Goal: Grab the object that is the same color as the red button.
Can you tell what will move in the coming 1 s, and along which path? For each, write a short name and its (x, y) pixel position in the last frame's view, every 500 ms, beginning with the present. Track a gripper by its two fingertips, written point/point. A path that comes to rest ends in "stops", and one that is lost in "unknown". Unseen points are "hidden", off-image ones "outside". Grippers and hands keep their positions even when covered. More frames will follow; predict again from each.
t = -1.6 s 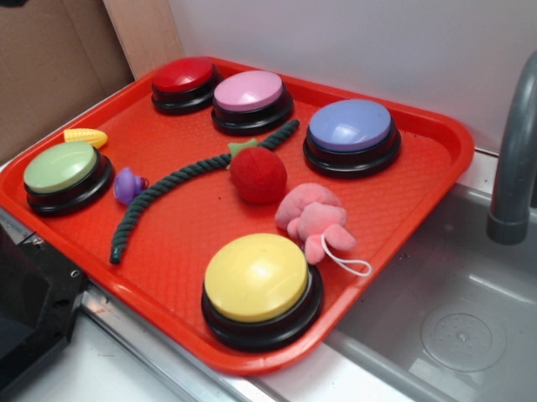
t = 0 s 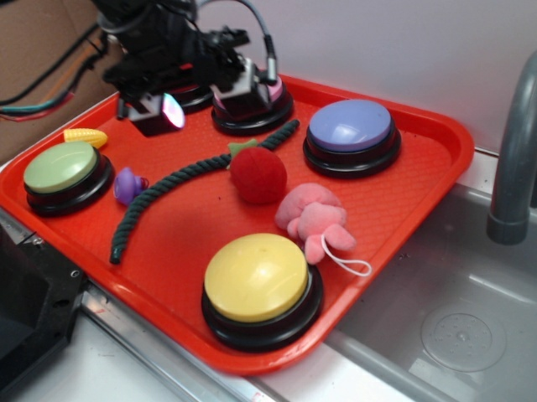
robot's right gripper: (186, 130)/(253, 111) (233, 175)/(297, 162) (244, 186)/(299, 171)

